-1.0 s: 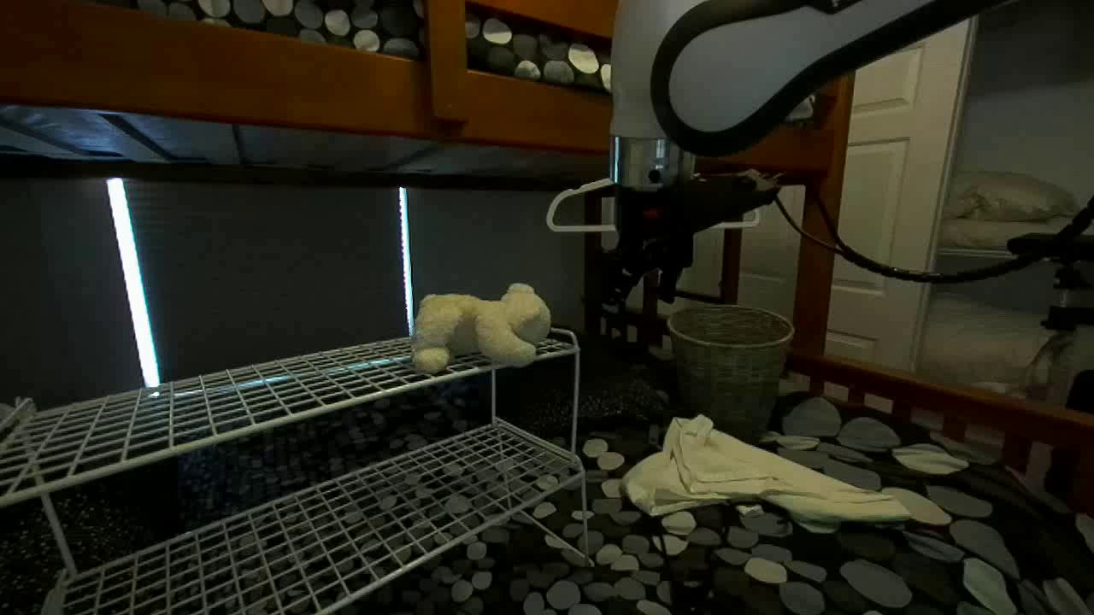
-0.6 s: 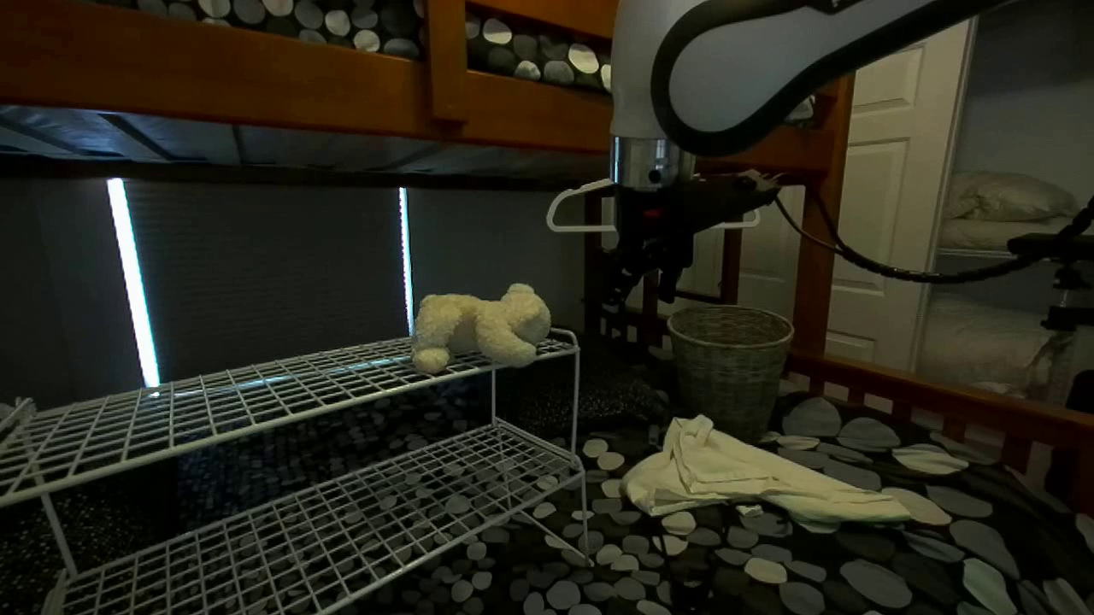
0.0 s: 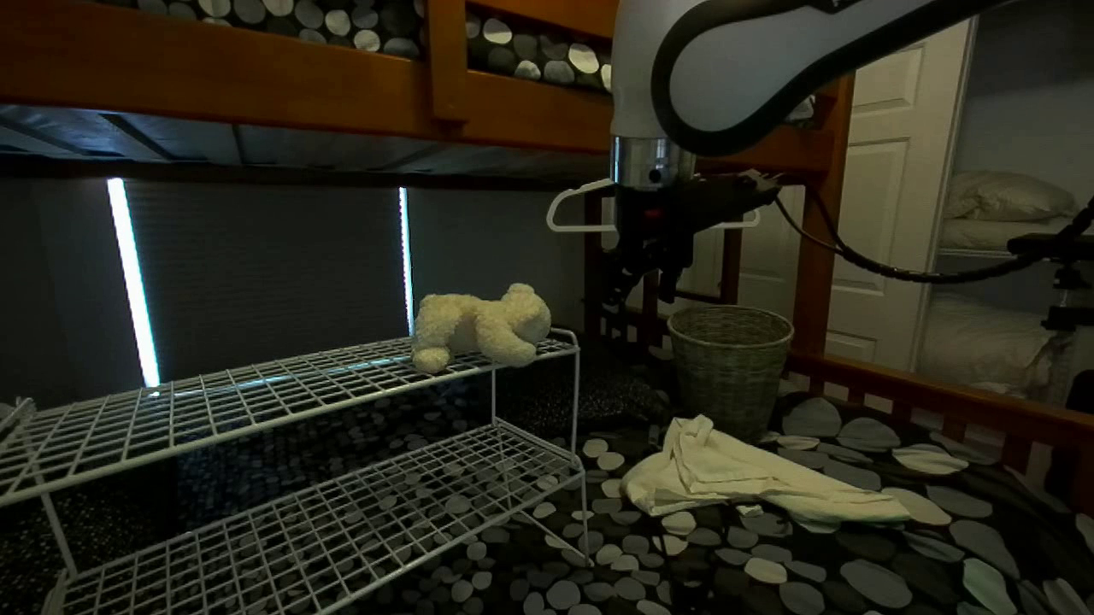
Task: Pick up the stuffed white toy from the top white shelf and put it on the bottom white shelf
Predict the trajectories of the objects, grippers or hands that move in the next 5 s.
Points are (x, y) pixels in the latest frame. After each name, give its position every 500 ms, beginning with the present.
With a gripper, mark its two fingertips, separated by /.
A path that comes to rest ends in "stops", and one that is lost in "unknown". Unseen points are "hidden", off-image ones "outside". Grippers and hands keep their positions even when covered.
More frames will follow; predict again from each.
white stuffed bear: (482, 328) (482, 328) (482, 328) (482, 328) (481, 331) (506, 319) (551, 307) (578, 339) (585, 409) (573, 459) (557, 466)
gripper: (665, 301)/(619, 325) (607, 282)/(563, 305) (542, 274)/(506, 292) (490, 293)/(465, 311) (474, 322)/(464, 335) (493, 315)/(491, 317) (560, 278)/(558, 279) (565, 319)/(564, 321) (581, 394)/(581, 396) (568, 456)/(567, 459) (550, 450)/(548, 454)

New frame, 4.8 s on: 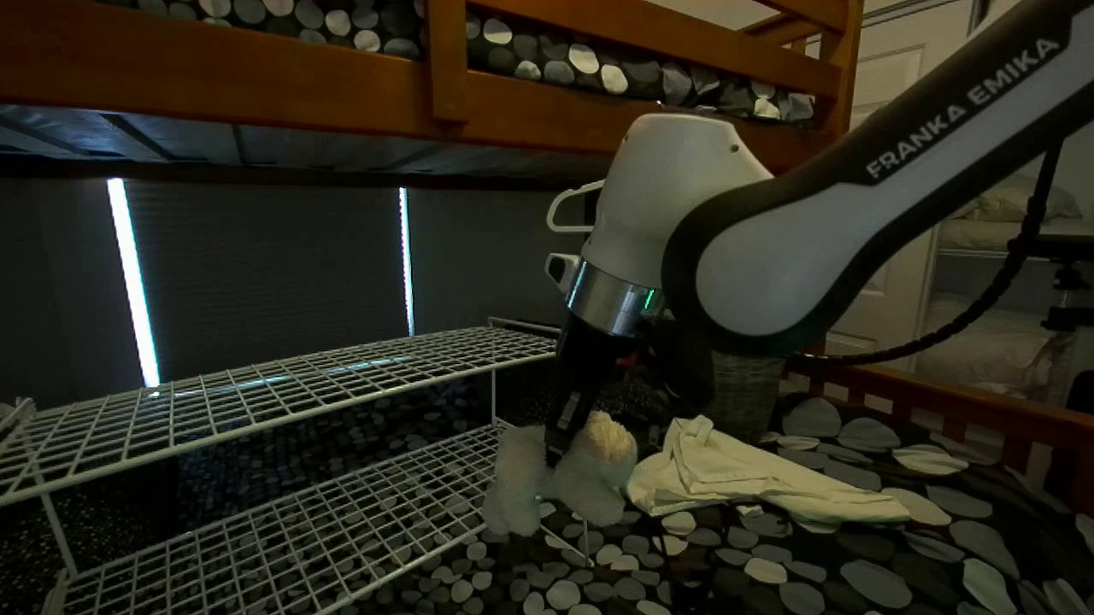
white stuffed bear: (559, 473) (555, 455) (549, 440) (525, 444) (510, 453) (501, 466) stops
gripper: (553, 457)/(552, 460) (550, 437)/(548, 441) (543, 420)/(540, 424) (518, 423)/(516, 427) (504, 436)/(502, 440) (491, 454)/(486, 464) (495, 445)/(472, 486) (499, 430)/(467, 482) (505, 430)/(473, 484) (539, 454)/(508, 510) (576, 433)/(543, 472)

